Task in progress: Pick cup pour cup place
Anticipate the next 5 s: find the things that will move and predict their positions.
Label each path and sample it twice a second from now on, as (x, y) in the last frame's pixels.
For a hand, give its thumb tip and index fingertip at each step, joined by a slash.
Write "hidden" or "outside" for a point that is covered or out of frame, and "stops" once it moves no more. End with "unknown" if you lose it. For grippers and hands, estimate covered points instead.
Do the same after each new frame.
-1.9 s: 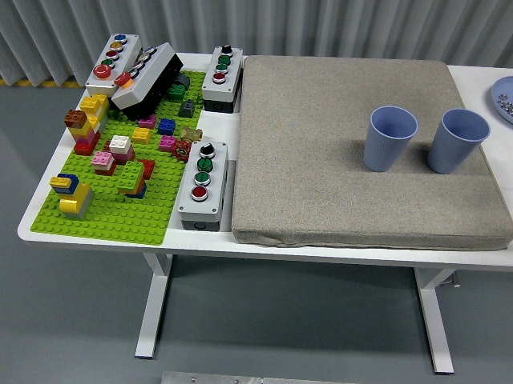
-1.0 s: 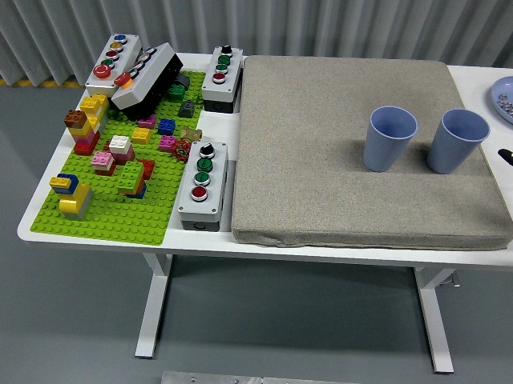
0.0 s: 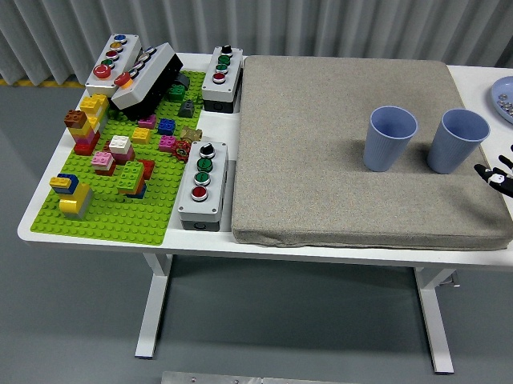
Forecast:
five-fingered robot hand: (475, 166)/(499, 157) (468, 162)/(492, 152) (463, 161)/(485, 151) (459, 158)/(482, 149) (453, 155)/(477, 147) (450, 154)/(474, 147) (446, 154)/(471, 147) (442, 151)/(467, 144) (440, 150)/(464, 142) (437, 149)/(459, 139) (434, 150)/(454, 136)

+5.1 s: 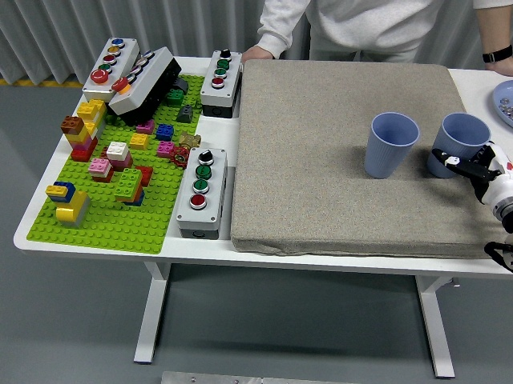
blue plastic cup: (459, 145) (456, 145) (463, 125) (457, 112) (455, 106) (455, 103) (453, 101) (446, 102) (440, 104) stops
five-fingered robot hand: (433, 150)/(453, 136) (431, 150)/(450, 133) (436, 137)/(459, 114) (435, 131)/(463, 99) (436, 129)/(464, 92) (438, 128)/(460, 87) (437, 125)/(458, 84) (429, 127)/(450, 85) (423, 128)/(443, 84) (422, 129)/(440, 82) (424, 130)/(441, 80)
human hand on the left: (270, 61)/(242, 62) (269, 61)/(242, 62) (283, 14)/(271, 17) outside (341, 3)/(335, 8) (331, 10)/(324, 9) (311, 15)/(305, 12) (304, 26)/(297, 29) (286, 39)/(279, 41) (270, 44)/(264, 42) (268, 47)/(263, 45)
human hand on the right: (487, 70)/(509, 75) (488, 70)/(509, 75) (495, 67)/(505, 70) (503, 42)/(509, 49) (496, 33)/(503, 36) (481, 14)/(494, 25) (464, 4)/(477, 17) (452, 7)/(464, 21) (459, 34)/(464, 47) (444, 36)/(451, 38) (435, 38)/(443, 38)

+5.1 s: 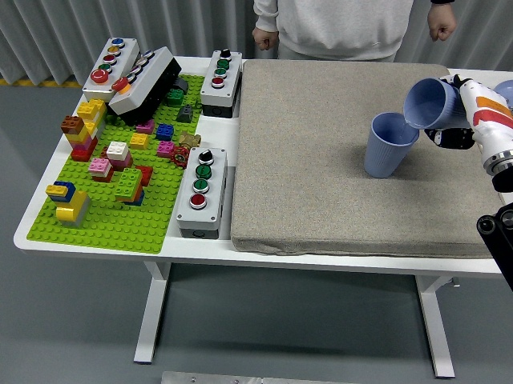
five-fingered robot hand: (425, 130)/(441, 80) (425, 130)/(438, 81) (425, 130)/(434, 81) (422, 131)/(428, 82) (421, 131)/(422, 82) (422, 129)/(421, 80) (424, 128)/(422, 79) (425, 129)/(420, 80) stops
human hand on the left: (269, 48)/(264, 46) (273, 48)/(267, 46) (273, 48)/(267, 46) (273, 48)/(267, 46) (272, 49)/(266, 47) (270, 49)/(264, 47) (266, 48)/(261, 46) (268, 51)/(262, 48) (368, 52)/(373, 53) outside outside
human hand on the right: (434, 38)/(442, 39) (434, 37)/(442, 39) (439, 30)/(446, 41) (442, 29)/(447, 39) (442, 29)/(448, 38) (441, 29)/(447, 38) (437, 24)/(444, 33) (421, 9)/(428, 13) outside outside outside

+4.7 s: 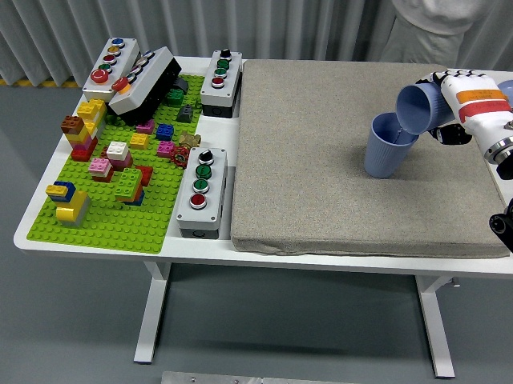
blue plastic cup: (431, 106) (432, 104) (443, 96) (494, 74) (504, 107) (493, 134) (481, 148) (472, 154) stops
five-fingered robot hand: (427, 129)/(417, 82) (429, 127)/(418, 80) (437, 120)/(433, 73) (474, 95)/(499, 60) (488, 111)/(509, 96) (473, 135)/(495, 124) (455, 151)/(477, 140) (445, 159)/(467, 145) (444, 160)/(467, 146) (446, 159)/(468, 146) (446, 161)/(471, 148)

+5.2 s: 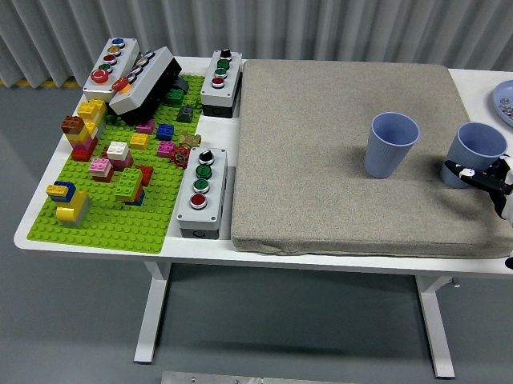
five-fingered robot hand: (446, 162)/(472, 149) (462, 171)/(485, 166) (471, 175)/(494, 166) outside outside outside outside outside outside outside outside

